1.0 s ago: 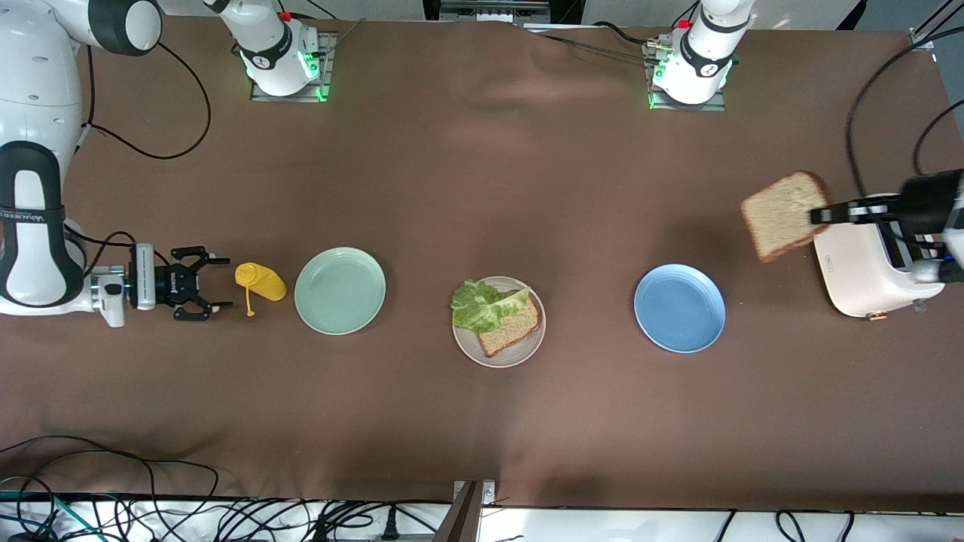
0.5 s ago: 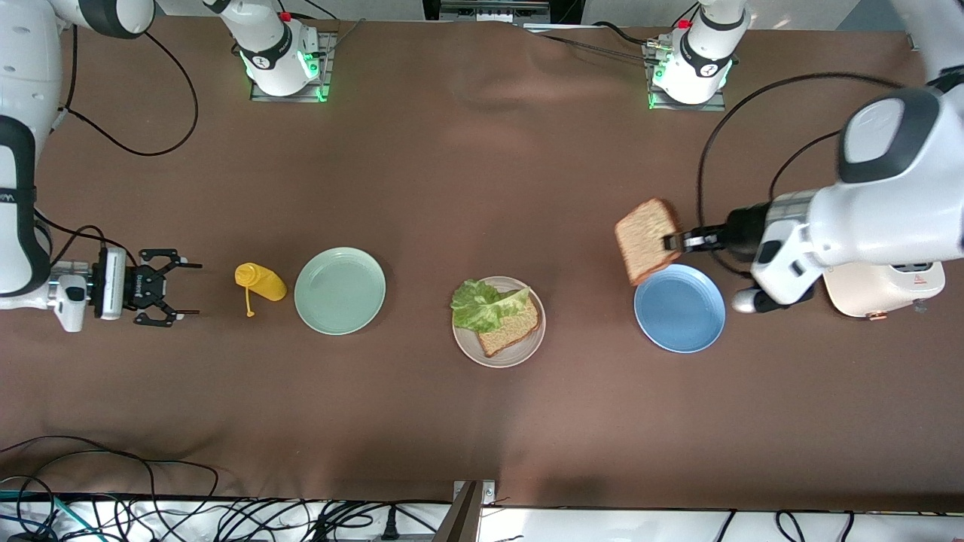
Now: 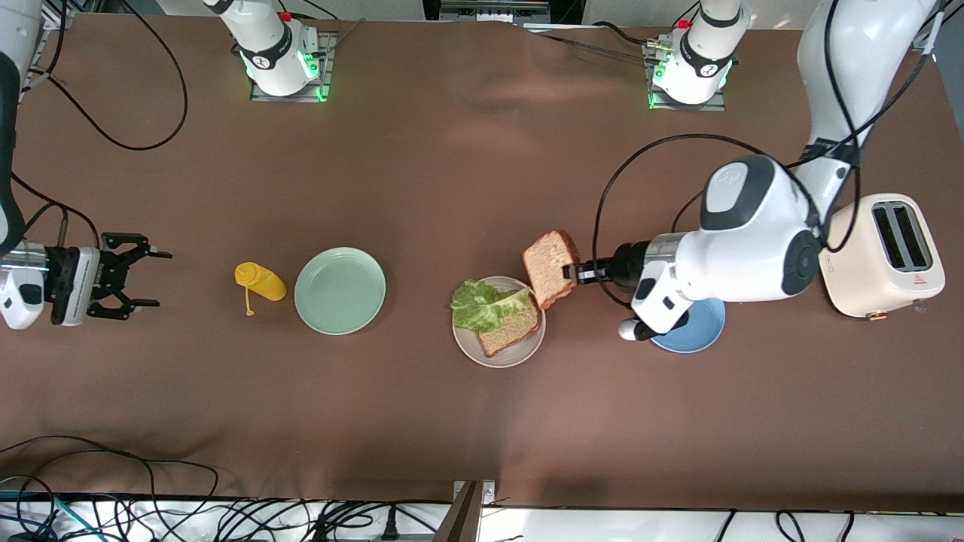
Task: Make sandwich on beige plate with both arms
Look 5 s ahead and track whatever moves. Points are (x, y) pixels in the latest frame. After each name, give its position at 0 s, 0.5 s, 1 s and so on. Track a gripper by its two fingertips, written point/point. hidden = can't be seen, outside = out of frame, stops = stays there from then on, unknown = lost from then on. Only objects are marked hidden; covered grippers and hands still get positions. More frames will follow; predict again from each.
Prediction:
slice of bread: (550, 269) (504, 288) (479, 306) (484, 312) (492, 319) (499, 325) (506, 331) stops
robot's left gripper: (563, 271)/(566, 270) (518, 290)/(522, 289) (492, 308)/(495, 307) (497, 315)/(500, 314) (498, 317)/(500, 315) (503, 328)/(515, 321) (515, 347)/(541, 329) (547, 343)/(576, 326) (616, 327)/(655, 312) (688, 297)/(734, 280) (735, 267)/(786, 254)
robot's right gripper: (158, 301)/(169, 257) (91, 271)/(126, 234) (104, 233)/(159, 222) (103, 202)/(160, 203) (106, 195)/(161, 196) (108, 197)/(164, 198) (92, 197)/(150, 199) (94, 199)/(152, 202) (88, 199)/(146, 202) (79, 198)/(137, 203) (74, 198)/(131, 203)

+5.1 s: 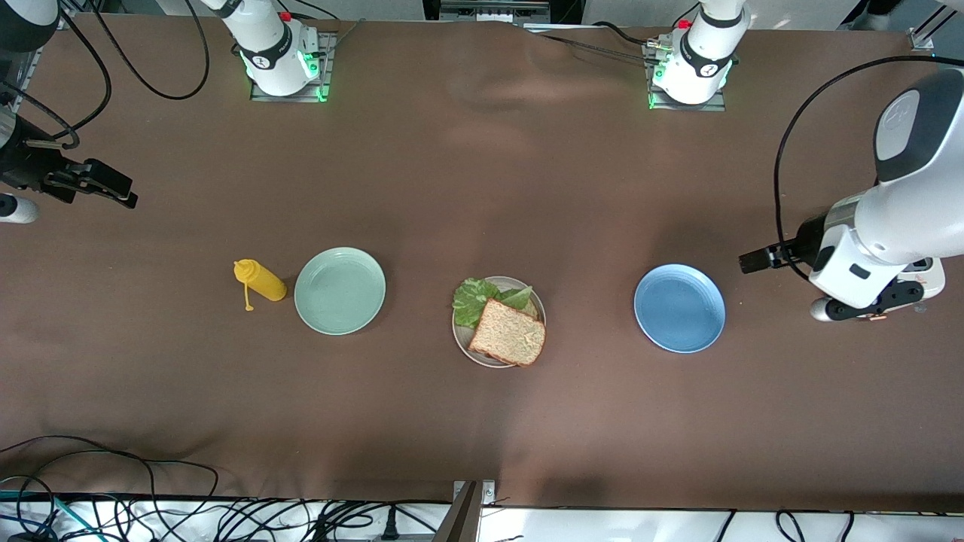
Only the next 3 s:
robot's left gripper: (744, 264)/(797, 251) (766, 243)/(825, 232) (776, 236)/(836, 225) (792, 218)/(855, 205) (794, 214)/(857, 201) (785, 212)/(846, 199) (744, 203)/(803, 196)

